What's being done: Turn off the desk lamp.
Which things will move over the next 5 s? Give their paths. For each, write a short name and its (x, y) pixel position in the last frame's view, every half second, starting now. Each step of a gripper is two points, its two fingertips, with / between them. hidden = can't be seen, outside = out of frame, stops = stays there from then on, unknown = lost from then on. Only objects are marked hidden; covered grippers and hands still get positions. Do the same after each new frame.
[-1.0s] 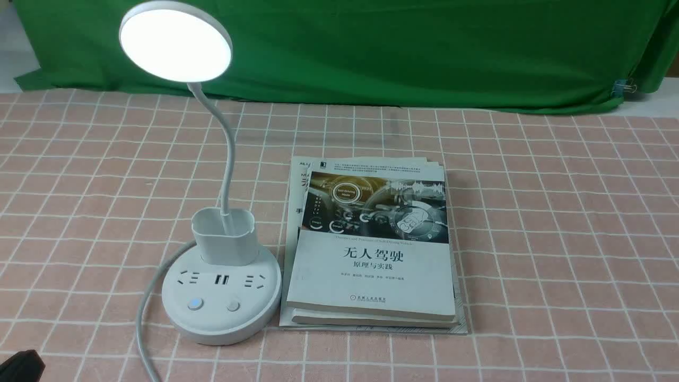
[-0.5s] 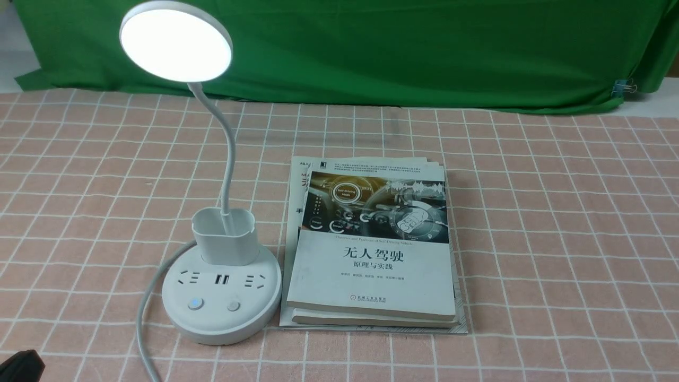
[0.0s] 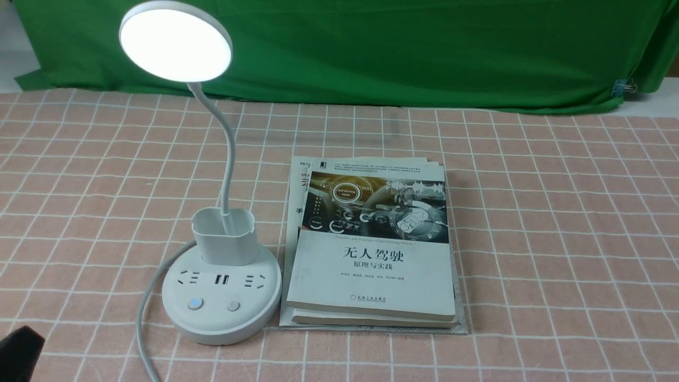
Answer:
robot's left gripper: (16, 322)/(16, 322) outside (89, 306)/(89, 306) (225, 285)/(225, 285) (242, 281)/(242, 281) (244, 283)/(244, 283) (243, 280)/(243, 280) (240, 267)/(241, 267) (172, 245)/(172, 245) (132, 309)/(133, 309) (124, 303)/(124, 303)

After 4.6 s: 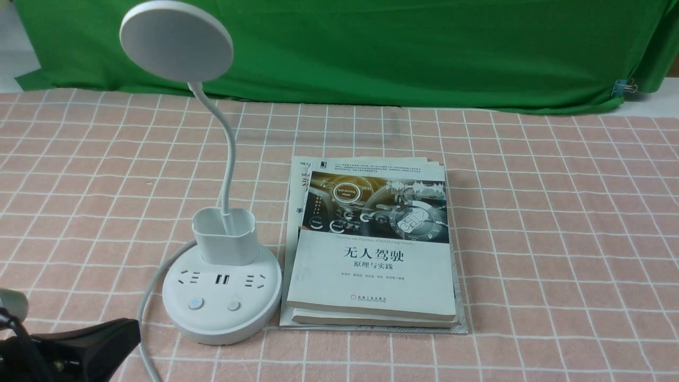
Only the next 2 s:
robot's left gripper: (132, 310)/(133, 310) (107, 293)/(108, 293) (2, 316)/(3, 316) (28, 345)/(29, 345) (28, 346)/(29, 346)

